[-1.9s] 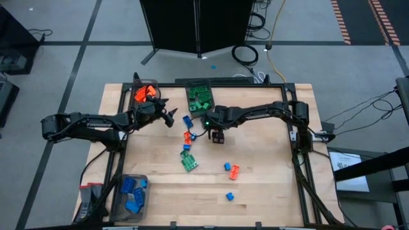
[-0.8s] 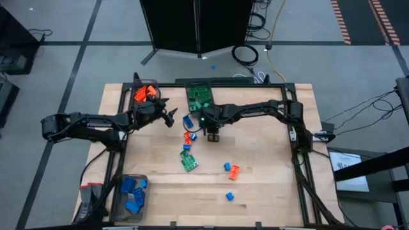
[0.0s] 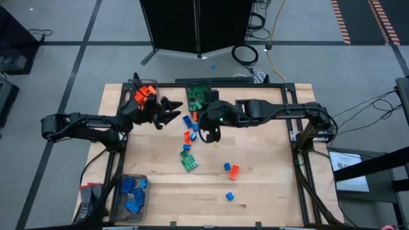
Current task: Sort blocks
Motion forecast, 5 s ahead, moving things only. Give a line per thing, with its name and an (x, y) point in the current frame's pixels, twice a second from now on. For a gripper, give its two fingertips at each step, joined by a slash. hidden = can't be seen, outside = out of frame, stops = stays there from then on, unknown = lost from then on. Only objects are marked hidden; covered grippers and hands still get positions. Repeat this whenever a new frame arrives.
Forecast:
small orange block: (196, 116) (189, 119) (179, 122) (176, 123) (175, 123) (176, 119) (177, 116) (166, 101) (149, 83) (150, 89) (151, 96)
robot's left gripper: (183, 104)/(181, 112) (181, 109)/(174, 118) (180, 115)/(172, 124) (180, 119)/(171, 130) (180, 120)/(172, 131) (179, 122)/(175, 127) (178, 121)/(174, 126) (174, 91)/(178, 94) (141, 80)/(146, 80) (139, 83)/(149, 87) (154, 92)/(165, 98)
robot's right gripper: (196, 118)/(196, 112) (186, 120)/(185, 114) (176, 124)/(176, 118) (173, 125)/(172, 119) (172, 124)/(171, 118) (172, 127)/(171, 121) (175, 128)/(174, 115) (195, 128)/(195, 111) (205, 133)/(205, 118) (207, 142)/(206, 126) (192, 146)/(191, 132)

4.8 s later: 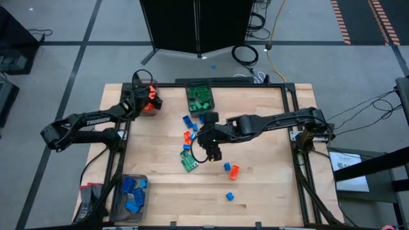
small orange block: (187, 135) hidden hidden hidden hidden hidden hidden (191, 113) (186, 115) (181, 117) (176, 118)
small orange block: (188, 141) hidden hidden (201, 150) stops
small blue block: (193, 137) hidden hidden hidden hidden hidden hidden (201, 132) stops
robot's left gripper: (145, 89)/(157, 93) (158, 93)/(168, 100) (159, 95)/(169, 103) (159, 95)/(169, 103) (160, 96)/(169, 104) (159, 97)/(169, 105) (170, 96)/(177, 106) (174, 98)/(179, 116) (175, 123)/(183, 127) (173, 123)/(184, 123) (169, 119)/(182, 119)
robot's right gripper: (201, 145)/(201, 130) (182, 138)/(182, 124) (183, 138)/(182, 126) (192, 140)/(191, 128) (189, 137)/(188, 129) (189, 136)/(189, 132) (184, 123)/(184, 117) (193, 114)/(193, 108) (184, 118)/(184, 112) (178, 121)/(177, 114) (174, 121)/(173, 114)

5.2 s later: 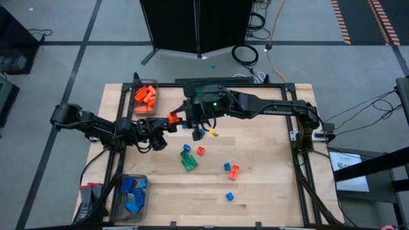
small orange block: (173, 118) (173, 117) (173, 117) (167, 106) (156, 90) (145, 80) (144, 81) hidden hidden hidden hidden
robot's left gripper: (169, 120)/(182, 119) (170, 117)/(182, 116) (173, 112)/(178, 113) (175, 112)/(179, 112) (165, 91)/(171, 94) (133, 77)/(140, 77) (140, 79)/(146, 80) (141, 83)/(147, 84) (141, 87)/(148, 89) (146, 91)/(156, 97) (172, 105)/(176, 113)
robot's right gripper: (171, 121)/(170, 114) (171, 119)/(170, 112) (171, 118)/(170, 111) (174, 117)/(173, 109) (188, 110)/(187, 100) (201, 121)/(201, 111) (203, 125)/(202, 116) (204, 130)/(203, 120) (204, 133)/(202, 123) (206, 137)/(205, 127) (198, 154)/(198, 145)

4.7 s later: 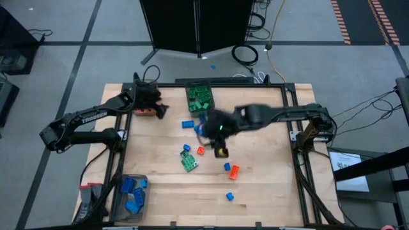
small orange block: (201, 150) hidden hidden hidden hidden (208, 122) (206, 126) (206, 129) (202, 129) (199, 128) (198, 129)
robot's left gripper: (161, 99)/(168, 106) (173, 107)/(177, 116) (175, 110)/(178, 120) (175, 110)/(179, 119) (183, 102)/(186, 114) (189, 109)/(190, 124) (197, 122)/(197, 132) (197, 127)/(202, 130) (195, 130)/(202, 131) stops
robot's right gripper: (204, 145)/(203, 135) (196, 152)/(196, 144) (198, 153)/(199, 145) (200, 152)/(201, 147) (192, 140)/(193, 135) (206, 121)/(208, 115) (201, 130)/(201, 124) (201, 132)/(201, 125) (199, 134)/(199, 127) (194, 132)/(194, 126) (193, 134)/(192, 127)

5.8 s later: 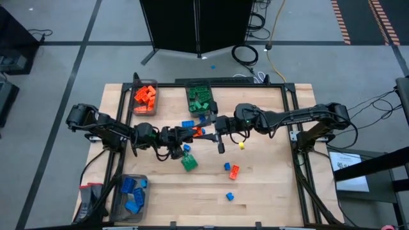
small orange block: (197, 132) (194, 119) (190, 107) (173, 83) (166, 83) (164, 87) (162, 91) stops
robot's left gripper: (198, 132)/(201, 132) (198, 128)/(201, 128) (190, 104)/(194, 107) (170, 80)/(176, 83) (164, 80)/(170, 83) (161, 83)/(166, 86) (162, 89)/(166, 93) (159, 93)/(163, 96) stops
robot's right gripper: (193, 135)/(192, 129) (193, 137)/(192, 127) (220, 121)/(221, 113) (238, 128)/(240, 122) (234, 135)/(237, 129) (232, 135)/(235, 129) (230, 138)/(233, 132) stops

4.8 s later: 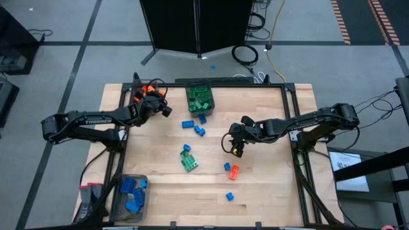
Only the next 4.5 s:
small orange block: (160, 93) (158, 91) hidden hidden hidden (137, 88) stops
robot's left gripper: (160, 92)/(164, 95) (156, 92)/(160, 94) (143, 90)/(148, 92) (140, 90)/(146, 94) (150, 96)/(159, 104) (178, 115)/(180, 125) (184, 136)/(180, 148) (184, 143)/(179, 157) stops
robot's right gripper: (229, 141)/(232, 135) (229, 141)/(232, 135) (229, 141)/(231, 135) (229, 141)/(231, 135) (222, 139)/(225, 133) (224, 157)/(225, 151) (227, 175)/(228, 169) (234, 178)/(235, 171) (229, 179)/(229, 170) (244, 180)/(242, 171)

